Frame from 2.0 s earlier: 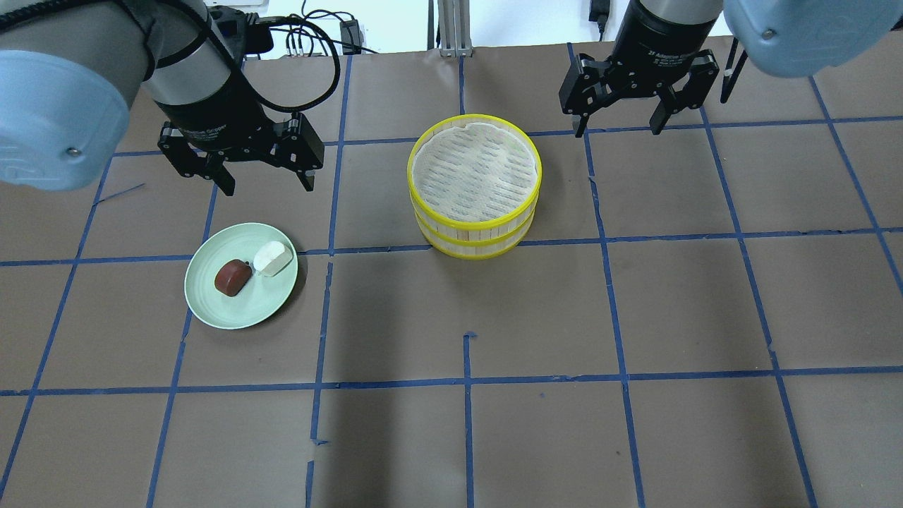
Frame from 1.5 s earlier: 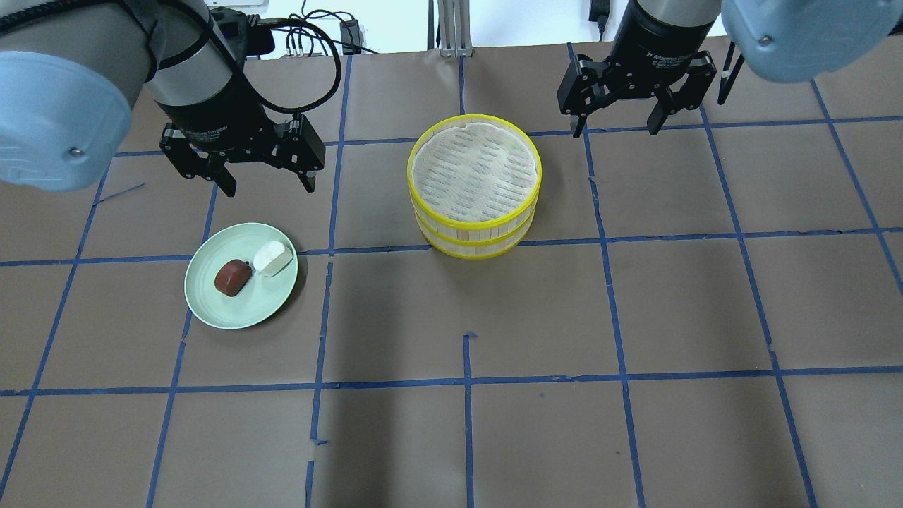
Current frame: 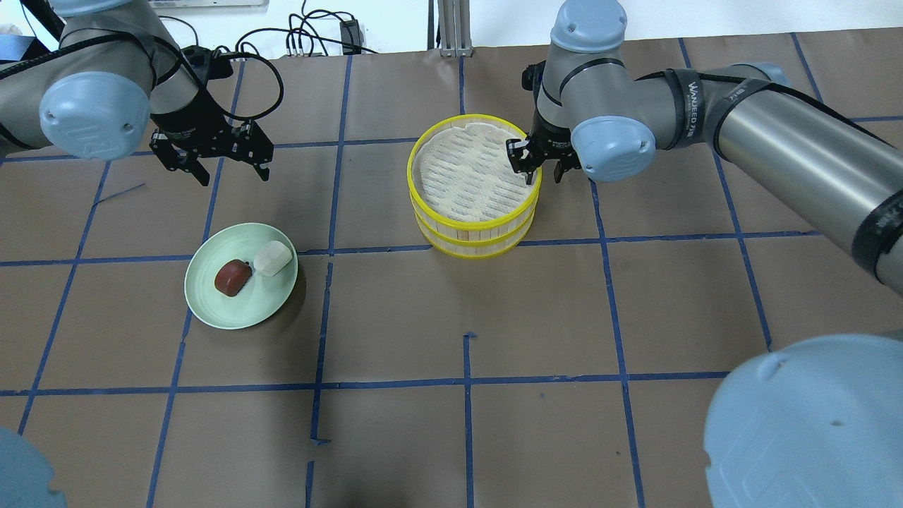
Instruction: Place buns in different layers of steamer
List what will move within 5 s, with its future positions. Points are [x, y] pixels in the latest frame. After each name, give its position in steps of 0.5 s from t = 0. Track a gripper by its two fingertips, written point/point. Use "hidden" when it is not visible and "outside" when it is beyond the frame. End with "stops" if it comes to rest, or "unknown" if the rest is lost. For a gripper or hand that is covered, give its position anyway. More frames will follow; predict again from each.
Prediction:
yellow-rimmed steamer tier with cloth liner: [474, 178] [477, 178] [481, 179] [539, 172] [611, 162] [658, 155] [666, 151] [687, 148] [704, 145] [697, 142] [689, 140]
white bun: [272, 257] [272, 257] [272, 257] [270, 258] [268, 259] [268, 253] [269, 233] [321, 207] [405, 189] [427, 195] [449, 201]
robot's left gripper: [210, 182]/[265, 177] [212, 184]/[265, 182] [228, 206]/[277, 208] [244, 236]/[287, 245] [254, 260]/[293, 269] [266, 262]/[279, 265] [264, 226]/[269, 227] [366, 191]/[371, 190] [454, 195]/[469, 187] [438, 202]/[473, 185] [374, 185]/[420, 174]
robot's right gripper: [528, 178]/[559, 176] [541, 177]/[546, 176] [556, 165]/[561, 164] [640, 146]/[646, 146] [719, 143]/[726, 143] [729, 147]/[736, 147] [748, 136]/[755, 136] [780, 135]/[786, 135] [784, 136]/[791, 136] [784, 134]/[791, 134] [772, 135]/[779, 135]

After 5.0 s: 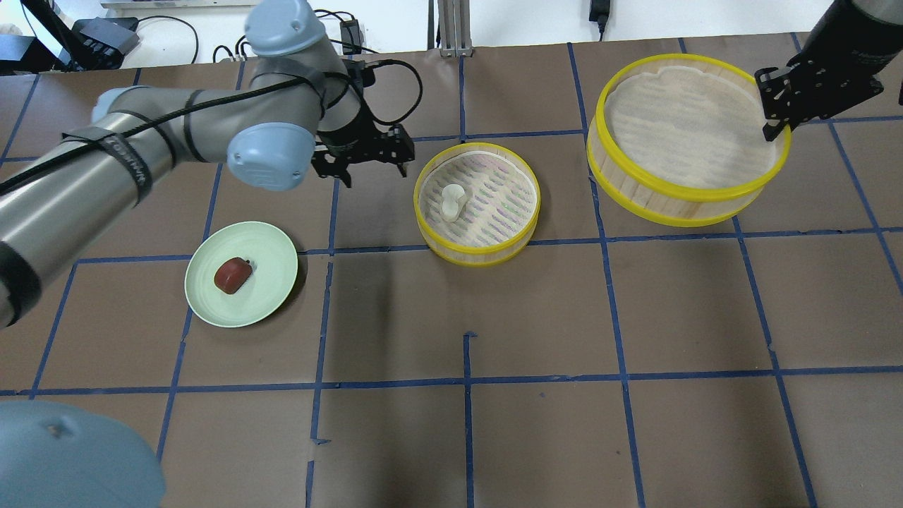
yellow-rimmed steamer tier with cloth liner: [689, 140] [627, 152] [565, 164] [504, 176] [500, 178] [495, 179] [487, 180] [480, 180] [475, 181] stops
brown bun: [233, 275] [233, 275] [233, 275] [233, 275] [237, 276] [239, 270] [259, 245] [278, 220] [294, 204] [302, 202] [332, 188]
robot's left gripper: [359, 184]/[406, 174] [226, 199]/[275, 197] [204, 240]/[249, 242] [217, 268]/[256, 271] [229, 274]/[248, 275] [226, 256]/[231, 256] [229, 219]/[233, 219] [280, 203]/[285, 202] [292, 200]/[296, 200] [297, 200]/[301, 199] [309, 192]/[314, 191]
robot's right gripper: [767, 135]/[774, 135] [663, 146]/[669, 146] [589, 161]/[595, 161] [571, 178]/[577, 179] [567, 181]/[572, 182] [556, 182]/[561, 182] [550, 183]/[555, 184] [542, 187]/[547, 188] [540, 188]/[545, 188] stops

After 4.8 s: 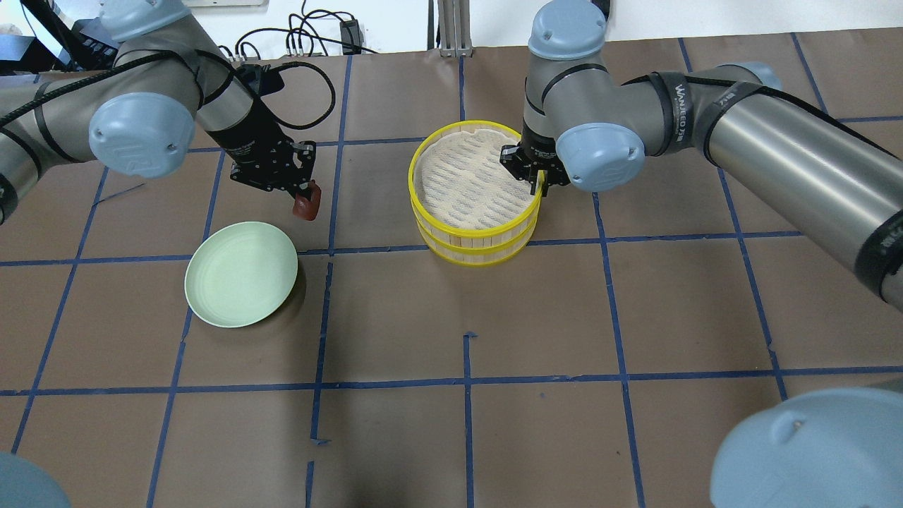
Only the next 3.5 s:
brown bun: [306, 200] [362, 174] [419, 149] [456, 167] [470, 196] stops
robot's left gripper: [303, 199]/[307, 197] [338, 169]/[342, 168] [413, 147]/[417, 144] [450, 165]/[455, 162] [447, 173]/[473, 156] [374, 145]/[424, 123] [253, 157]/[318, 143] [218, 181]/[289, 172]
robot's right gripper: [536, 189]/[544, 191] [528, 176]/[562, 179] [611, 151]/[673, 151] [687, 138]/[760, 134] [658, 133]/[729, 128] [635, 138]/[705, 133] [636, 140]/[707, 133] [615, 144]/[684, 135]

